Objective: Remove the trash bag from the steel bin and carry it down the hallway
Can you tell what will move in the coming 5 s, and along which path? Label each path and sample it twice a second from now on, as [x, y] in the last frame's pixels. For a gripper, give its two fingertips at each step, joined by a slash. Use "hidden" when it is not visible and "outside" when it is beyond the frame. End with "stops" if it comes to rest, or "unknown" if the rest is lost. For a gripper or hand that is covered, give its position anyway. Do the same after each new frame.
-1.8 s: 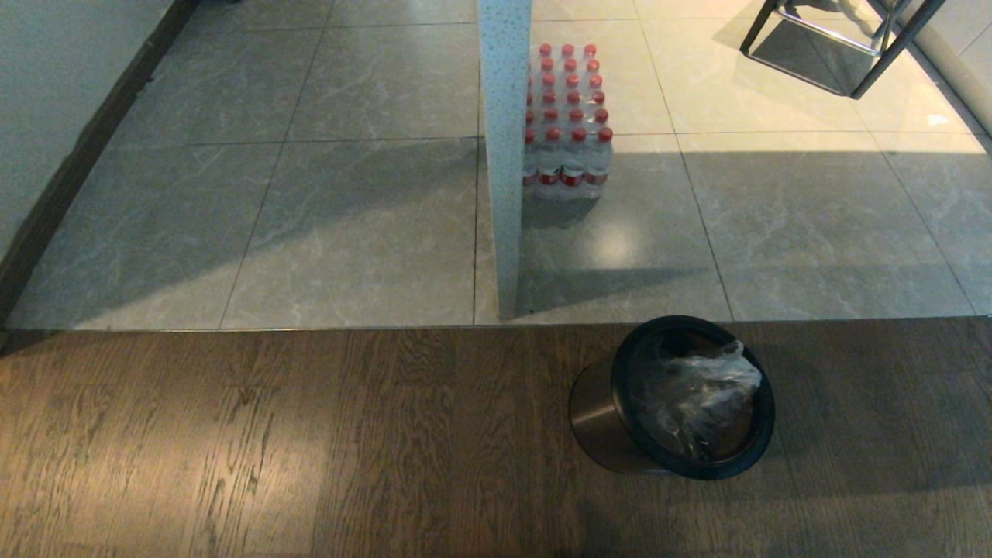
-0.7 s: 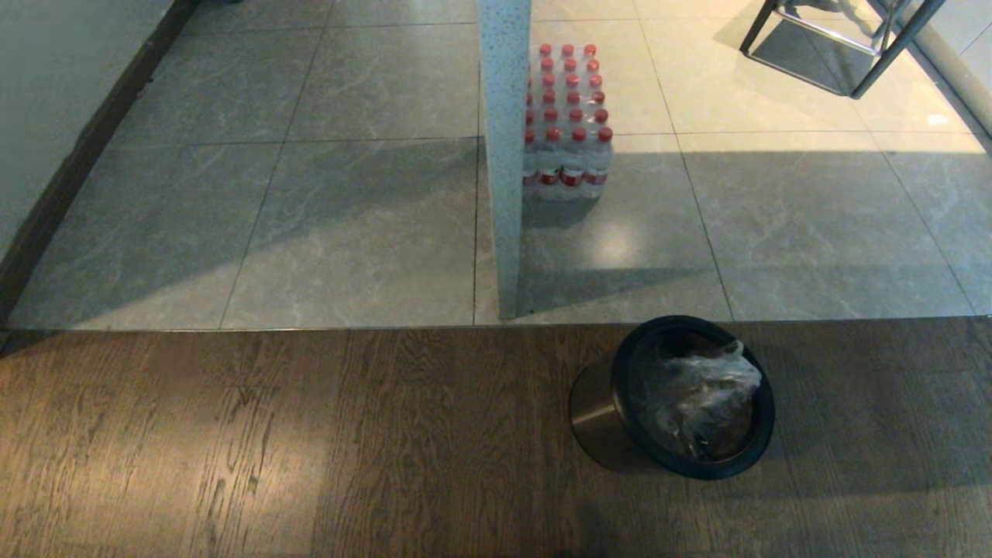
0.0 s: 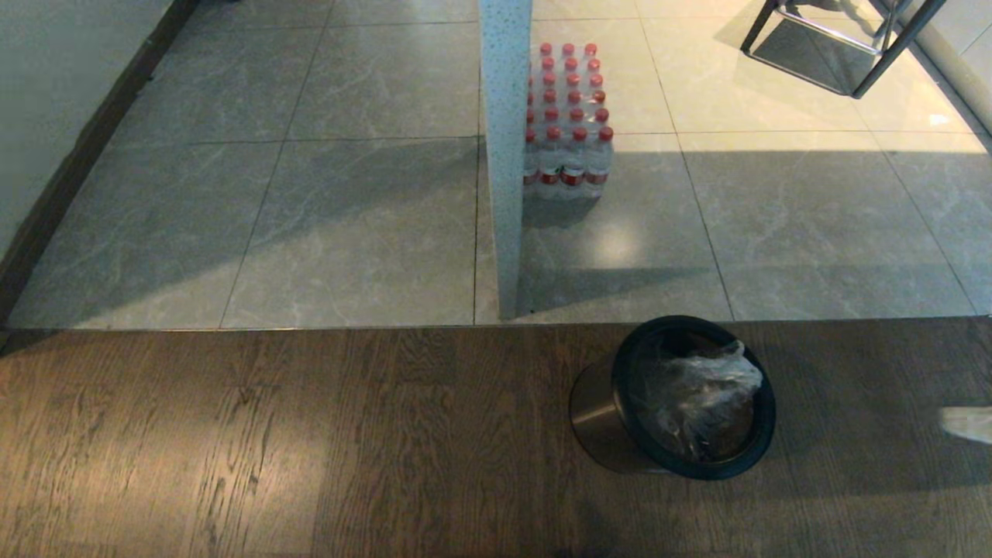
steel bin outer sleeve with black rim: [673, 398] [673, 398] [673, 398] [673, 398] [673, 398] [674, 397] [676, 393] [679, 389] [685, 381] [693, 374] [709, 371]
robot's right gripper: [939, 414]/[941, 414] [788, 460]/[810, 448] [661, 433]/[700, 401] [609, 428]/[651, 390] [599, 432]/[643, 394] [608, 418]/[632, 398] [627, 412]/[638, 402] [644, 417]/[653, 405] [648, 409]/[656, 396] [653, 384]/[662, 371] [672, 379]/[681, 366]

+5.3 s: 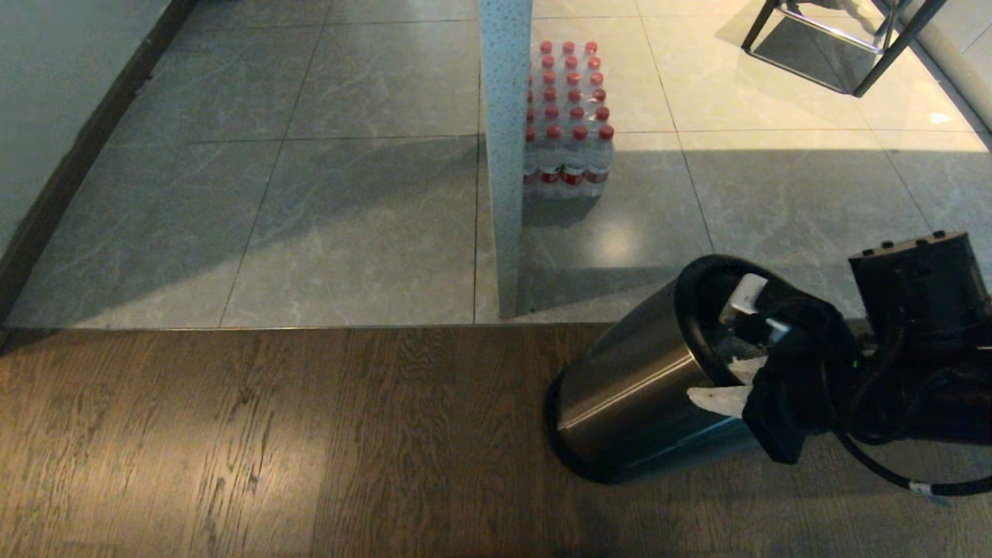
steel bin outer sleeve with black rim: [719, 369] [745, 363] [796, 344] [857, 313] [904, 295] [904, 311] [852, 320] [809, 312] [793, 305] stops
robot's right gripper: [695, 388]/[704, 372] [735, 389]/[744, 371] [802, 374]/[810, 352] [948, 363]/[953, 334] outside [925, 280]/[948, 275] [826, 280]/[843, 278] [761, 282]/[773, 281] [754, 292]/[779, 289] [760, 267]/[809, 261] [787, 299]/[789, 298]

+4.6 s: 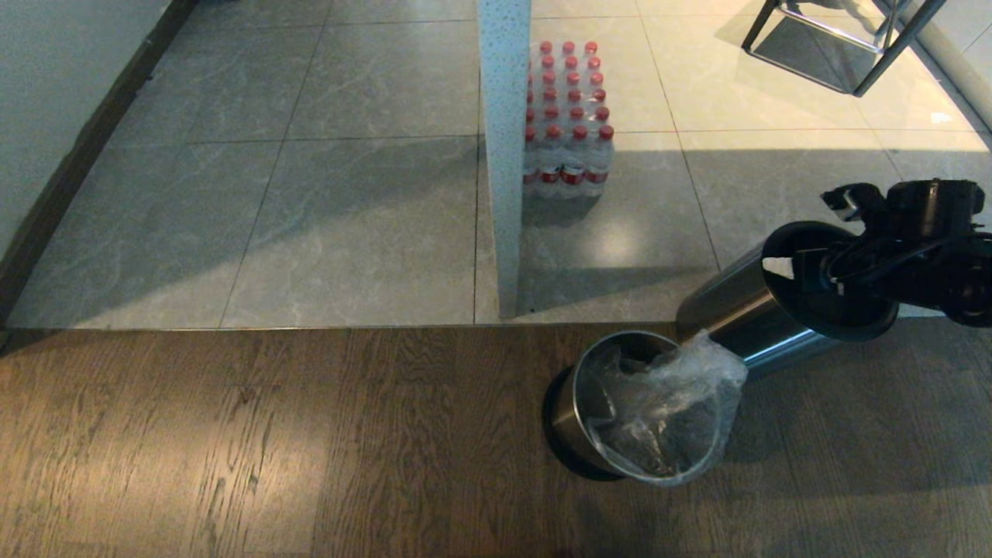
robot's right gripper: [768, 262]/[811, 257] [790, 322]/[792, 322] [778, 411]/[794, 403] [710, 411]/[735, 367] [675, 396]/[701, 341] [654, 412]/[675, 351] [637, 420]/[659, 363] [634, 433]/[655, 377] [614, 433]/[635, 377] [603, 429]/[624, 375] [616, 419]/[642, 370]

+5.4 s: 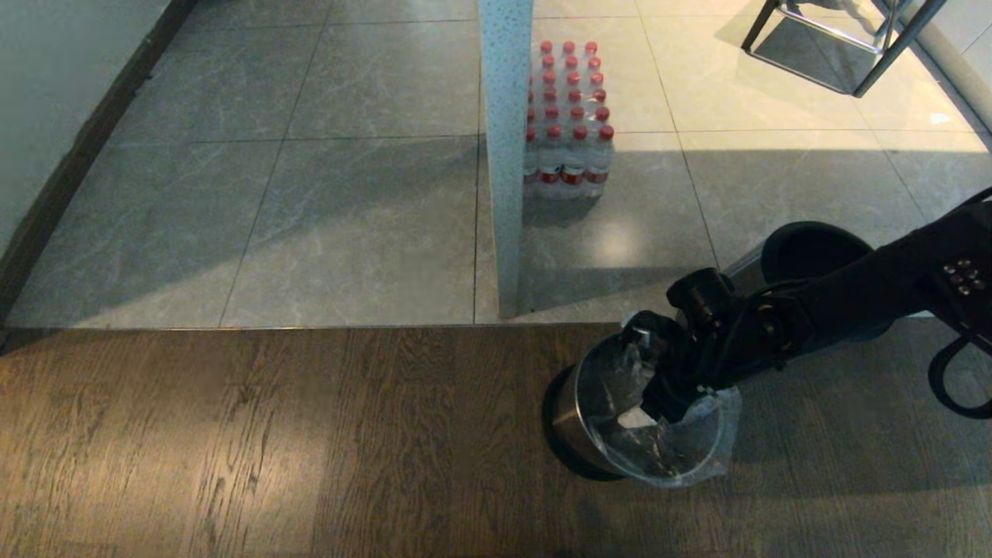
robot's right gripper: [624, 423]/[654, 379] [619, 420]/[654, 381] [608, 418]/[647, 385] [607, 409]/[649, 380] [607, 405]/[649, 377] [597, 413]/[638, 382] [589, 407]/[629, 376] [583, 409]/[621, 375] [589, 405]/[616, 380] [604, 386]/[605, 385] [620, 367]/[621, 366]

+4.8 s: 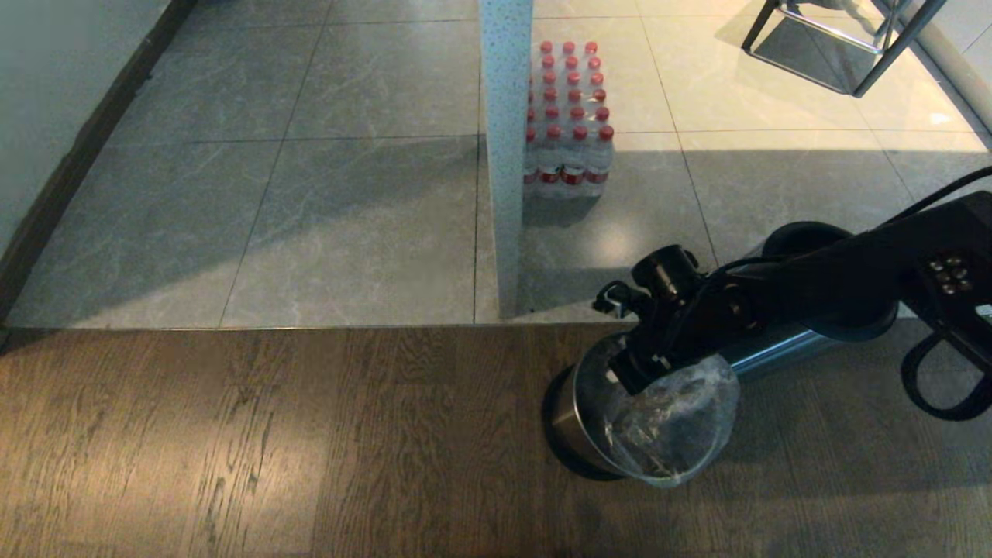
clear plastic trash bag: [660, 409] [678, 406] [706, 390] [777, 379] [851, 397] [860, 493] [865, 527] [870, 542] [876, 556] stops
robot's right gripper: [610, 377]/[611, 376] [644, 353]/[645, 352] [691, 334]/[692, 333] [777, 274]/[778, 273] outside outside outside outside outside outside outside

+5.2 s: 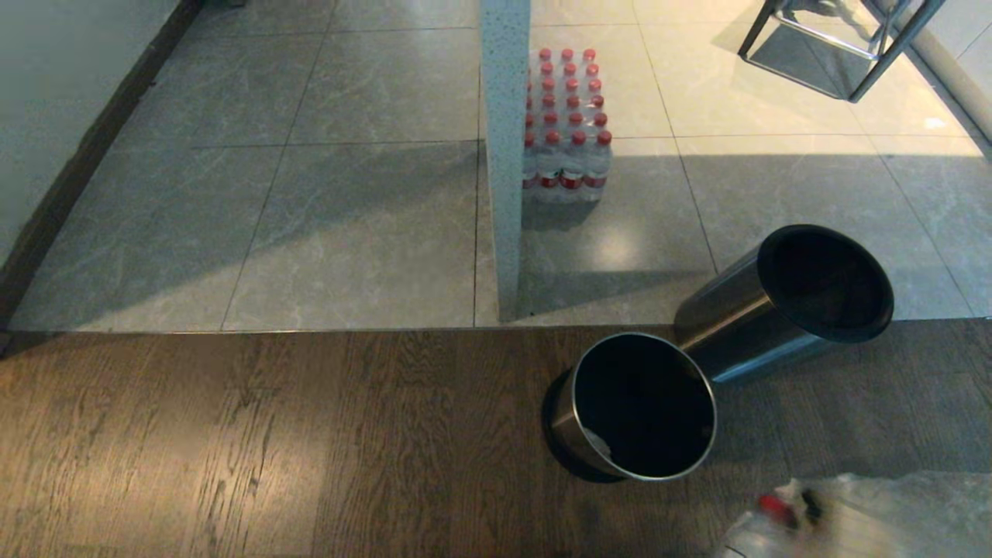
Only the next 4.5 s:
steel bin outer sleeve with black rim: [784, 305] [766, 325] [751, 348] [739, 370] [730, 394] [723, 417] [722, 423] [730, 423] [771, 423] [813, 422]
clear plastic trash bag: [876, 555] [881, 556] [903, 556] [931, 556] [958, 556] [974, 556] stops

